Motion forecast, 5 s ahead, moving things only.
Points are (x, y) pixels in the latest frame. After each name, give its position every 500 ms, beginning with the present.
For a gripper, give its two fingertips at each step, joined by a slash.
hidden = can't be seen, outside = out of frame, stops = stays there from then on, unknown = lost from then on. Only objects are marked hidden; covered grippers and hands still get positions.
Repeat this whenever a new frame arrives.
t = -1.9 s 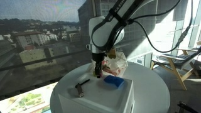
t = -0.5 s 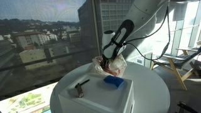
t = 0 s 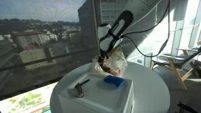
blue sponge: (114, 81) (114, 81) (114, 81) (113, 82) (113, 78) (114, 71) (114, 66) (112, 65) (110, 69) hidden hidden
gripper: (107, 59)/(102, 65) (108, 60)/(106, 66) (110, 68)/(108, 74) (109, 78)/(105, 85) (107, 78)/(103, 84) (107, 68)/(106, 69) (112, 59)/(111, 60) (106, 63)/(106, 63) (106, 60)/(102, 64) (99, 58)/(94, 66) (85, 68)/(78, 77)

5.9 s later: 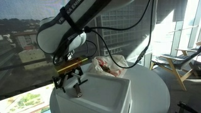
metal flashlight with black strap: (78, 90) (78, 90) (79, 88) (80, 85) (83, 75) (97, 56) (108, 57) (113, 63) (112, 68) hidden hidden
gripper: (79, 82)/(66, 91) (81, 82)/(67, 90) (82, 85)/(70, 91) (77, 88)/(73, 90) (83, 74)/(79, 75) (98, 51)/(94, 51) (110, 55)/(107, 56) (114, 63)/(111, 64) (111, 65)/(109, 67) (110, 68)/(107, 71) (109, 61)/(103, 66)

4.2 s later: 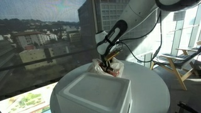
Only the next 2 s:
gripper: (110, 68)/(108, 69) (110, 66)/(105, 70) (109, 58)/(103, 62) (113, 56)/(106, 61) (121, 58)/(112, 63)

